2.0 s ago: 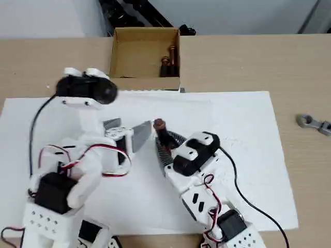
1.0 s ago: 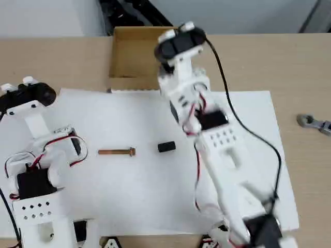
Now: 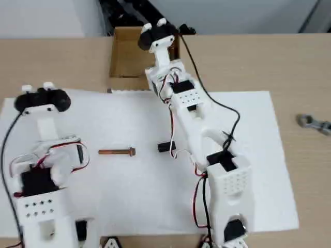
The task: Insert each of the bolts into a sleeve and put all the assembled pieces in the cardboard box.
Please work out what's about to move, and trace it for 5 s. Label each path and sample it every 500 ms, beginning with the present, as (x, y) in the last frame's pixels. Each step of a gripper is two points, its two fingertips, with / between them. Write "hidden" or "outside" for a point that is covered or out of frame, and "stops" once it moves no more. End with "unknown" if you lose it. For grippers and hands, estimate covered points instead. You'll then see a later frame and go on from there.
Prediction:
copper bolt: (117, 152) (117, 152) (117, 152) (117, 152) (117, 152) (112, 146) (95, 145) (67, 156) (56, 156) stops
left gripper: (59, 142)/(74, 139) (86, 142)/(98, 152) (103, 138)/(111, 152) (109, 142)/(115, 155) (114, 145)/(118, 158) (112, 142)/(115, 152) (95, 141)/(99, 147) (64, 149)/(72, 149) (52, 149)/(60, 148) stops
right gripper: (154, 70)/(169, 65) (163, 75)/(176, 70) (186, 103)/(201, 96) (201, 129)/(214, 123) (215, 156)/(228, 149) (221, 166)/(233, 160) (208, 156)/(220, 148) (175, 128)/(188, 120) (162, 143)/(172, 130) (160, 153)/(166, 138) (161, 152)/(165, 138)

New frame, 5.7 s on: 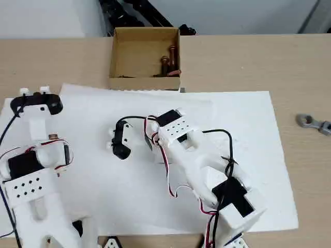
copper bolt: (56, 155) (56, 155) (53, 134) (64, 115) (93, 100) (123, 85) (130, 84) (127, 89) (130, 93) (134, 98) (138, 109)
black sleeve: hidden hidden hidden hidden hidden (161, 122) (151, 123) (146, 125) (148, 127) stops
left gripper: (51, 148)/(60, 147) (51, 148)/(60, 147) (48, 130)/(58, 129) (59, 114)/(70, 112) (89, 101)/(100, 98) (119, 88)/(131, 84) (126, 84)/(139, 82) (121, 86)/(135, 86) (125, 90)/(138, 90) (129, 96)/(142, 95) (132, 108)/(151, 110)
right gripper: (162, 151)/(164, 139) (163, 148)/(164, 137) (180, 129)/(188, 121) (185, 119)/(197, 113) (171, 121)/(184, 114) (158, 123)/(171, 116) (144, 126)/(156, 118) (138, 127)/(151, 118) (140, 129)/(152, 119) stops

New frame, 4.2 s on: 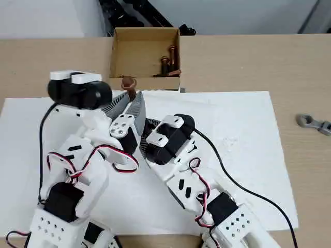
copper bolt: (132, 95) (136, 101) (140, 115) (147, 130) hidden hidden hidden (168, 67) stops
black sleeve: (148, 128) (149, 128) (149, 128) (149, 130) hidden hidden hidden (164, 61) stops
left gripper: (127, 92)/(141, 91) (130, 98)/(143, 98) (134, 115)/(156, 118) (117, 120)/(139, 126) (63, 125)/(72, 124) (64, 132)/(72, 131) (64, 135)/(73, 134) (65, 136)/(73, 136) (65, 141)/(73, 140) (69, 149)/(78, 148) (75, 153)/(83, 152)
right gripper: (141, 130)/(153, 119) (141, 130)/(153, 119) (141, 130)/(153, 120) (142, 126)/(155, 117) (150, 99)/(161, 92) (155, 67)/(165, 62) (159, 71)/(172, 65) (165, 78)/(179, 71) (188, 104)/(201, 98) (212, 152)/(223, 146) (217, 175)/(227, 170)

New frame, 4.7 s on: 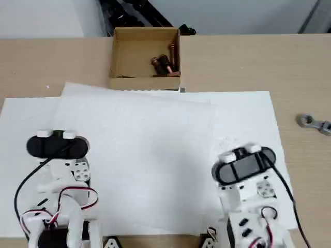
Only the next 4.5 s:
left gripper: (72, 152)/(81, 151) (76, 153)/(84, 152) (80, 154)/(88, 153) (83, 154)/(90, 154) stops
right gripper: (219, 173)/(230, 168) (216, 176)/(225, 171) (212, 178)/(221, 174) (209, 180)/(217, 176) stops

